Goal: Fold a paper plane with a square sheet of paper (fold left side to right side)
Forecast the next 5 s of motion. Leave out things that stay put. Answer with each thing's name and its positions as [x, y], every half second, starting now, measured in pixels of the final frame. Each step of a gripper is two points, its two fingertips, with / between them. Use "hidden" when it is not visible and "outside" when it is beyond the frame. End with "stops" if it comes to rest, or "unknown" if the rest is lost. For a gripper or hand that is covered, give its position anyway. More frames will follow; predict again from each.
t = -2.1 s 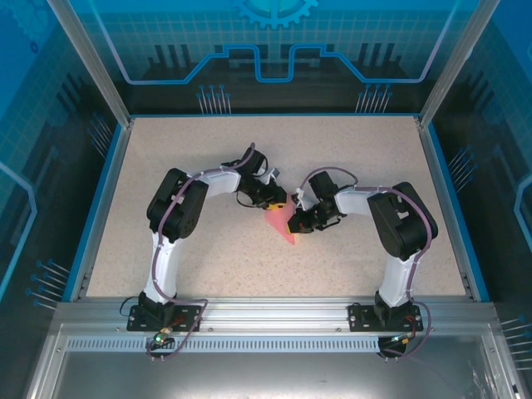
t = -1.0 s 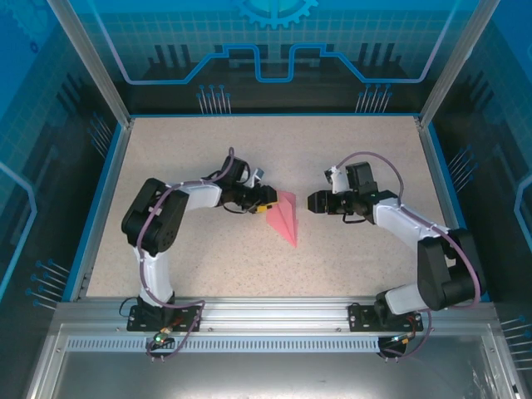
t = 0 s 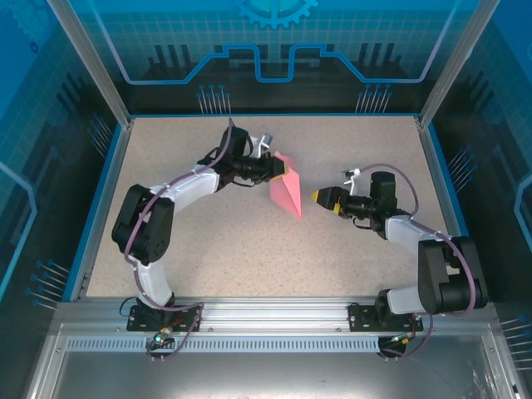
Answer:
pink folded paper: [286, 184] [286, 175] [287, 175] [285, 173] [283, 172] [286, 190] [293, 204] [297, 206] [295, 208] [294, 211] [293, 212]
robot's left gripper: [287, 173]/[288, 172] [288, 162]/[290, 161] [288, 161]/[290, 160] [283, 166]/[290, 162] [244, 165]/[257, 163] [207, 172]/[227, 169] [203, 176]/[224, 172] [238, 194]/[254, 187] [278, 198]/[289, 193] [288, 197]/[291, 195] [283, 198]/[283, 198]
robot's right gripper: [312, 196]/[322, 203] [290, 188]/[295, 194] [289, 189]/[291, 193] [294, 191]/[295, 192] [293, 195]/[295, 194] [304, 199]/[305, 197] [298, 228]/[302, 212] [297, 224]/[315, 204] [309, 204]/[334, 195] [316, 201]/[334, 204] [306, 193]/[317, 197]

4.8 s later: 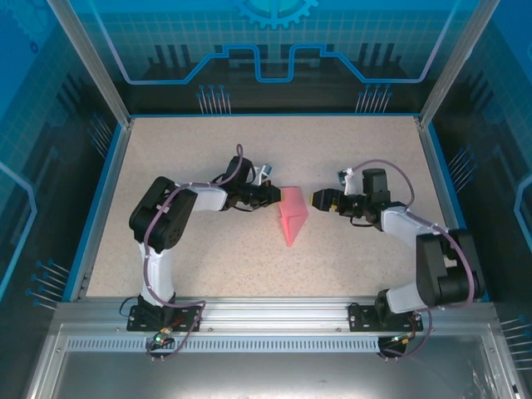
robot's left gripper: [283, 199]/[283, 199] [284, 197]/[284, 197] [283, 197]/[283, 197] [283, 197]/[283, 197] [272, 198]/[280, 197] [283, 221]/[295, 229] [288, 224]/[302, 235] [282, 224]/[294, 235] [283, 227]/[289, 232] [287, 229]/[288, 230] [285, 223]/[286, 223]
robot's right gripper: [311, 200]/[326, 204] [302, 192]/[312, 196] [300, 195]/[306, 199] [300, 199]/[303, 201] [304, 199]/[304, 199] [302, 201]/[302, 201] [300, 201]/[300, 201] [300, 202]/[300, 202] [299, 200]/[299, 200] [297, 196]/[303, 200] [313, 182]/[328, 189]

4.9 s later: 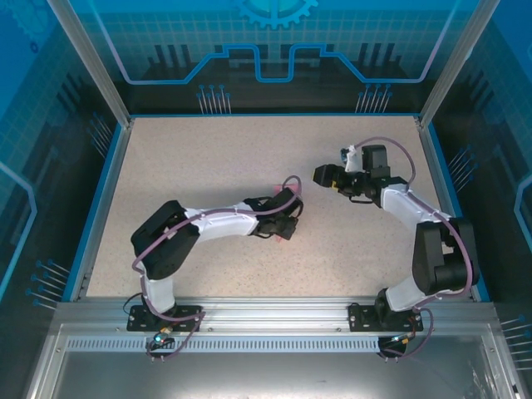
robot's left gripper: [285, 225]/[286, 225] [283, 219]/[283, 219] [288, 214]/[289, 214] [286, 215]/[286, 215] [285, 214]/[285, 214] [285, 214]/[285, 214] [283, 215]/[287, 212] [273, 206]/[279, 201] [276, 202]/[282, 196] [278, 201]/[283, 197] [281, 198]/[281, 198]
robot's right gripper: [312, 177]/[327, 184] [307, 195]/[322, 201] [296, 202]/[307, 207] [291, 198]/[301, 203] [288, 195]/[296, 199] stops

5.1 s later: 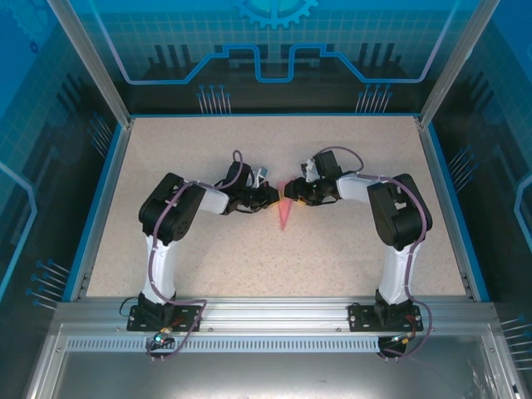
robot's right gripper: [285, 196]/[294, 199] [287, 186]/[302, 192] [284, 179]/[298, 186] [282, 181]/[296, 188] [281, 182]/[296, 188] [283, 183]/[298, 188] [287, 181]/[295, 184] [283, 181]/[291, 185] [285, 184]/[293, 187] stops

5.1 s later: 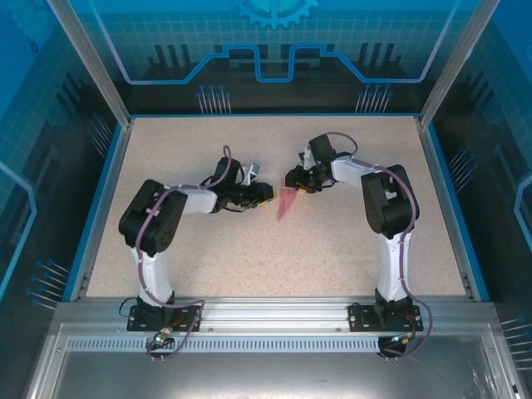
robot's left gripper: [271, 199]/[276, 196] [293, 201]/[296, 199] [289, 210]/[294, 207] [287, 212]/[292, 209] [285, 215]/[290, 212] stops
robot's right gripper: [287, 186]/[296, 189] [287, 186]/[296, 189] [287, 186]/[296, 189] [287, 186]/[296, 189] [286, 186]/[295, 189] [289, 182]/[296, 184] [287, 193]/[290, 194] [286, 192]/[289, 193] [287, 191]/[291, 192] [291, 184]/[295, 185] [306, 169]/[310, 170]

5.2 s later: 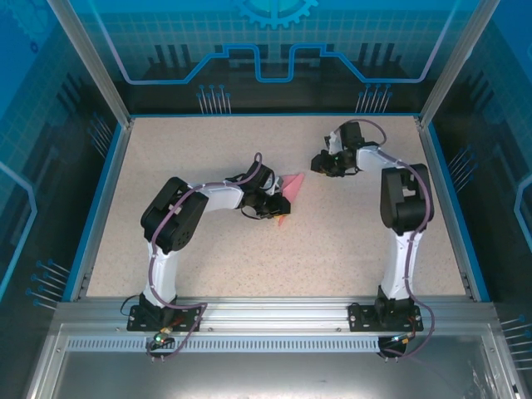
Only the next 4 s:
robot's right gripper: [311, 169]/[315, 171] [293, 196]/[294, 197] [286, 202]/[287, 202] [286, 199]/[286, 200] [296, 182]/[297, 182] [290, 186]/[291, 186] stops

